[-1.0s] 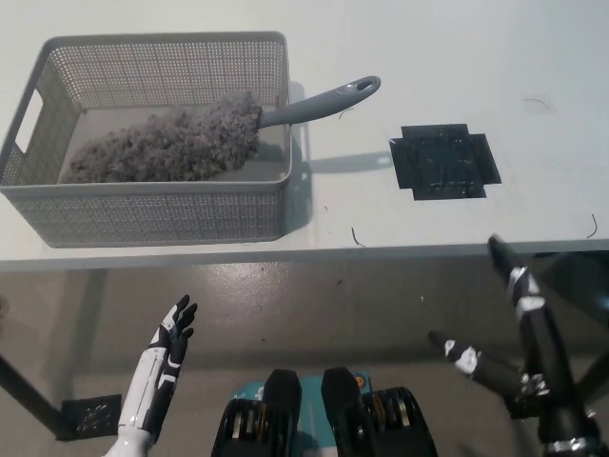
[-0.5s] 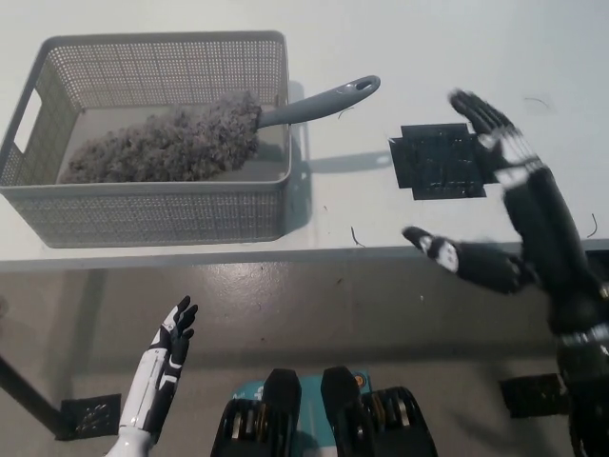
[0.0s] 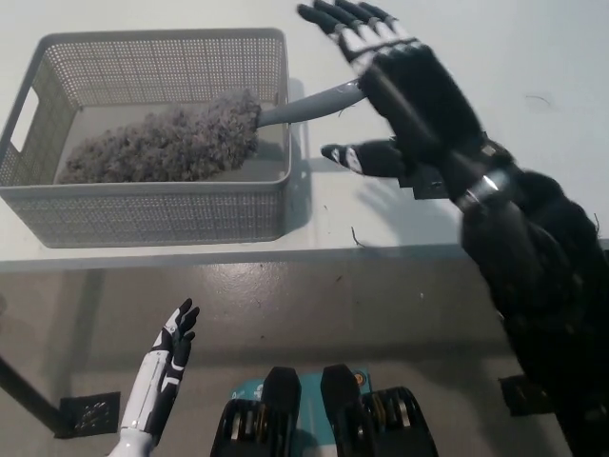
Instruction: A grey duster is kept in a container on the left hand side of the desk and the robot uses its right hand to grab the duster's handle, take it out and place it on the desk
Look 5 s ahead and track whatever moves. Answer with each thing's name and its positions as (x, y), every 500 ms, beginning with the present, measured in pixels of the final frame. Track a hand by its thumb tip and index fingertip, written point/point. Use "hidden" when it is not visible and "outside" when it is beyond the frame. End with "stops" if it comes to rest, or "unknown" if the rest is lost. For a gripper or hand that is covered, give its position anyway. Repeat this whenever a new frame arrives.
grey fluffy duster: (195, 140) (195, 140) (191, 139) (192, 138) (182, 126) (178, 115) (181, 114) (192, 105) (246, 82) (314, 31) (448, 14)
left robot hand: (187, 340)/(190, 299) (193, 342)/(196, 296) (206, 338)/(209, 291) (219, 340)/(223, 291) (226, 341)/(232, 292) (229, 338)/(234, 288) (230, 340)/(235, 291) (232, 342)/(237, 292) (234, 344)/(240, 294) (234, 352)/(239, 304) (228, 365)/(234, 317)
right robot hand: (323, 150)/(298, 9) (307, 116)/(268, 10) (330, 142)/(303, 47) (309, 123)/(287, 24) (281, 118)/(280, 42) (284, 133)/(297, 81) (290, 125)/(300, 79) (299, 118)/(306, 48) (356, 106)/(359, 56) (404, 78)/(415, 25) (464, 81)/(493, 46)

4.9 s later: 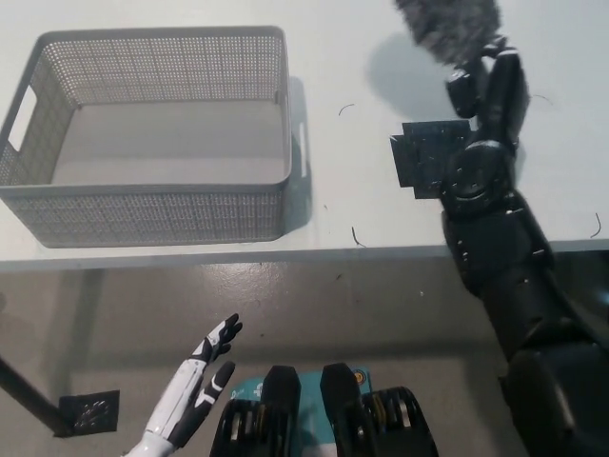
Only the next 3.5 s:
grey fluffy duster: (449, 8) (446, 39) (440, 97) (466, 137) (465, 141) stops
left robot hand: (231, 363)/(237, 314) (217, 375)/(221, 326) (207, 377)/(209, 328) (205, 375)/(207, 327) (206, 376)/(208, 328) (207, 377)/(208, 330) (208, 379)/(208, 335) (208, 381)/(209, 339)
right robot hand: (455, 76)/(484, 49) (502, 99)/(530, 36) (535, 138)/(543, 91) (554, 171)/(569, 99) (522, 155)/(542, 73) (480, 200)/(504, 102) (419, 387)/(432, 279) (419, 455)/(425, 345)

